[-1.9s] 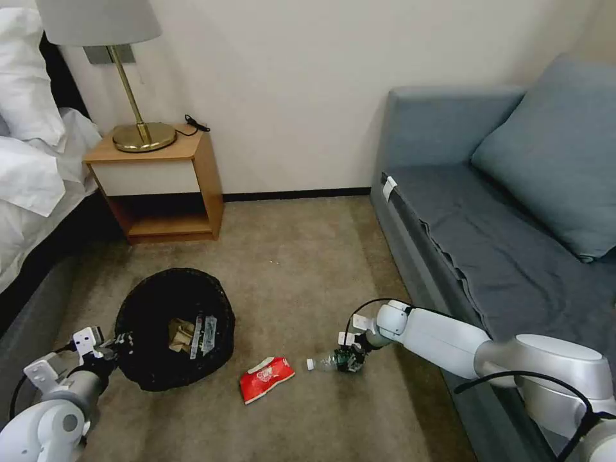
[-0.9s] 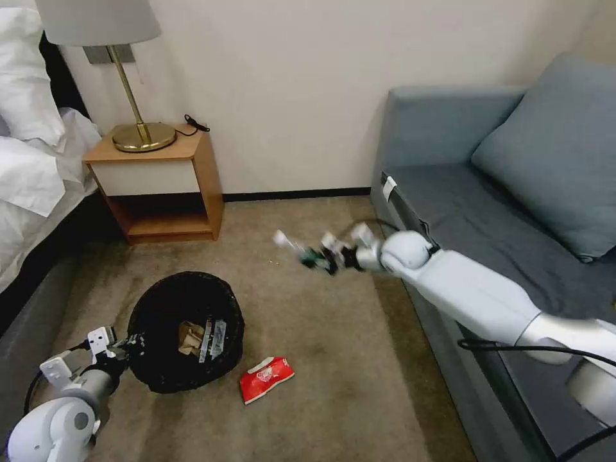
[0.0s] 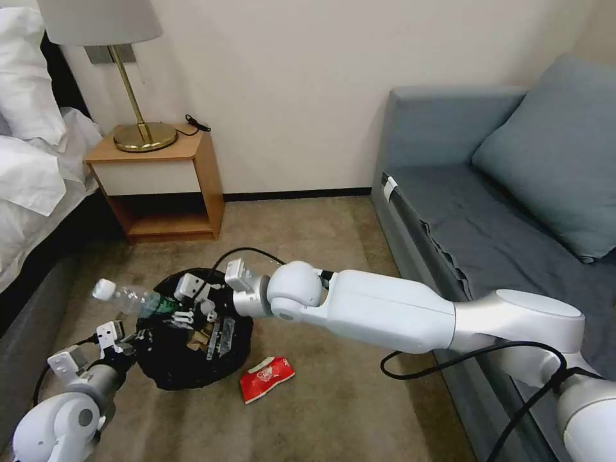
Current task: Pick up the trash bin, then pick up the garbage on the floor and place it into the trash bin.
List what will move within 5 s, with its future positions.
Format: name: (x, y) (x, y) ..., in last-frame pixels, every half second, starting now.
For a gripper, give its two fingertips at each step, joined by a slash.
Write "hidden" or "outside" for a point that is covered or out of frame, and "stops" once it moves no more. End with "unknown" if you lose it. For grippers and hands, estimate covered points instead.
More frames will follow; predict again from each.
black-lined trash bin: (194, 329) (191, 325) (186, 328) (136, 334) (135, 330) (137, 329) (138, 330) (137, 331) (138, 331) (146, 332) (156, 332)
clear plastic bottle with green label: (142, 301) (168, 320) (197, 338) (151, 349) (152, 344) (154, 342) (156, 344) (155, 344) (155, 345) (162, 346) (172, 347)
red and white snack wrapper: (266, 379) (266, 379) (266, 379) (266, 379) (266, 379) (266, 379) (266, 379) (266, 377) (265, 369) (263, 334) (239, 276)
robot's left gripper: (154, 325)/(154, 324) (150, 323)/(150, 322) (145, 325)/(146, 325) (94, 336)/(95, 336) (92, 330)/(92, 330) (93, 330)/(94, 329) (94, 332)/(95, 331) (97, 333)/(98, 332) (93, 334)/(94, 333) (102, 333)/(103, 333) (112, 332)/(113, 332)
robot's right gripper: (165, 311)/(162, 320) (191, 318)/(186, 337) (197, 298)/(185, 340) (232, 246)/(218, 281) (264, 321)/(259, 354) (277, 333)/(271, 364) (279, 343)/(273, 375) (280, 349)/(275, 373) (278, 361)/(277, 366) (277, 349)/(277, 349) (264, 263)/(264, 264)

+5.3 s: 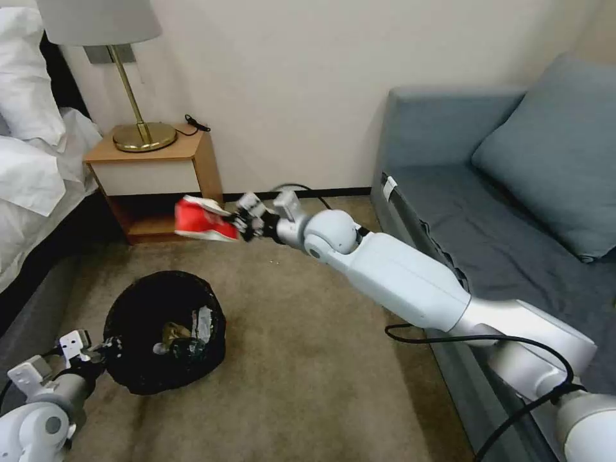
black-lined trash bin: (165, 332) (176, 333) (187, 334) (197, 335) (203, 340) (209, 345) (212, 347) (214, 348) stops
clear plastic bottle with green label: (179, 347) (190, 348) (201, 348) (212, 351) (219, 357) (222, 365) hidden hidden hidden hidden hidden
red and white snack wrapper: (205, 219) (194, 262) (182, 305) (195, 344) (195, 348) (196, 351) (198, 353) stops
robot's left gripper: (124, 333)/(125, 332) (141, 332)/(141, 331) (152, 334)/(153, 334) (157, 335)/(158, 335) (161, 342)/(162, 342) (168, 354)/(169, 353) (158, 368)/(170, 357) (146, 368)/(176, 343) (123, 334)/(164, 316) (153, 313)/(202, 308) (147, 314)/(198, 304)
robot's right gripper: (221, 217)/(221, 217) (162, 290)/(162, 290) (185, 307)/(185, 307) (206, 308)/(202, 324) (277, 243)/(249, 268) (370, 242)/(331, 251) (374, 263)/(335, 269) (394, 274)/(353, 277) (423, 273)/(379, 277) (441, 283)/(392, 290) (439, 294)/(389, 300)

